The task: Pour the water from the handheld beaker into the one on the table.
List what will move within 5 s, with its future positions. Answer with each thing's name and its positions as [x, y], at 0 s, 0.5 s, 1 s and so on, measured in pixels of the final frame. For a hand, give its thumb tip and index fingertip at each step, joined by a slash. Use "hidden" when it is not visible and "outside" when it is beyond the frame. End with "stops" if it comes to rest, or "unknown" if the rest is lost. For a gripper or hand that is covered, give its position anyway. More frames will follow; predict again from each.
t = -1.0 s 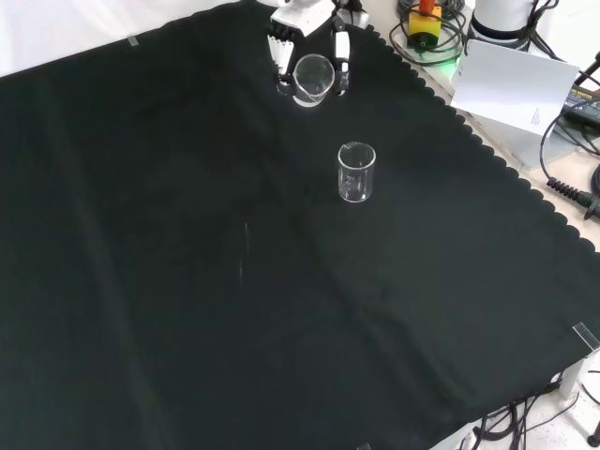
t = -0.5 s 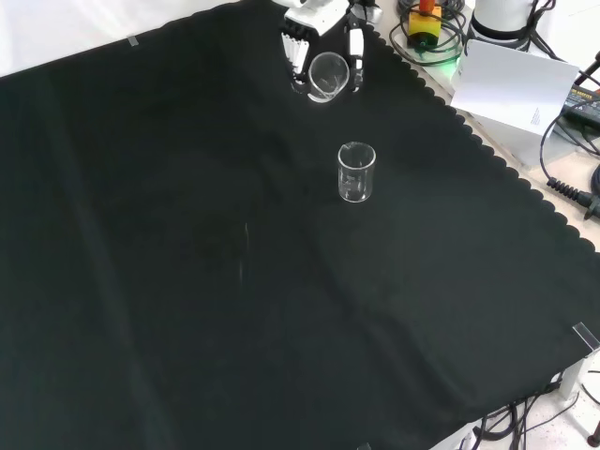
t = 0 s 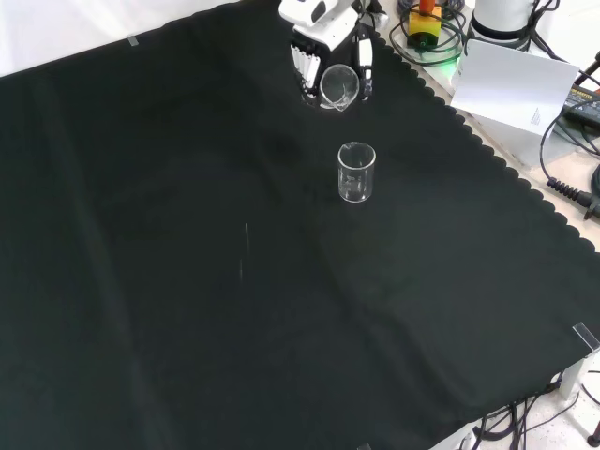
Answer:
clear glass beaker: [338, 87] [345, 98] [350, 106] [352, 111] [355, 117] [357, 121] stops
five-fingered robot hand: [365, 97]/[313, 98] [370, 105]/[318, 110] [374, 111]/[323, 119] [377, 115]/[326, 125] [380, 118]/[329, 130] [381, 122]/[331, 137] [380, 124]/[330, 139] stops

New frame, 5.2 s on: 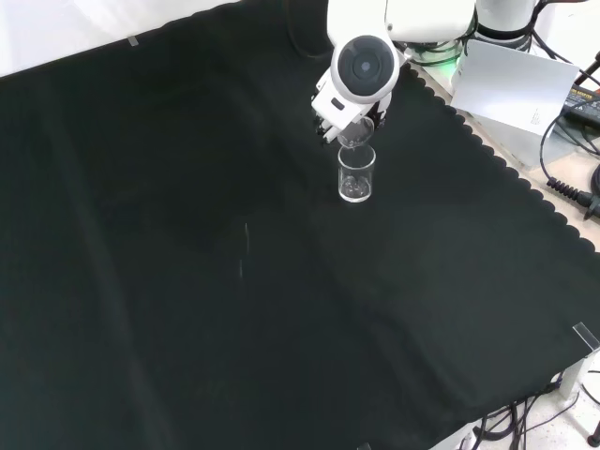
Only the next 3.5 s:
clear glass beaker: [355, 122] [356, 123] [356, 122] [354, 121] [355, 120] [354, 118] [348, 114] [330, 94]
five-fingered robot hand: [379, 126]/[328, 142] [379, 128]/[329, 144] [378, 128]/[329, 144] [377, 126]/[327, 142] [377, 125]/[328, 141] [377, 124]/[327, 138] [371, 118]/[319, 128] [355, 104]/[301, 103]

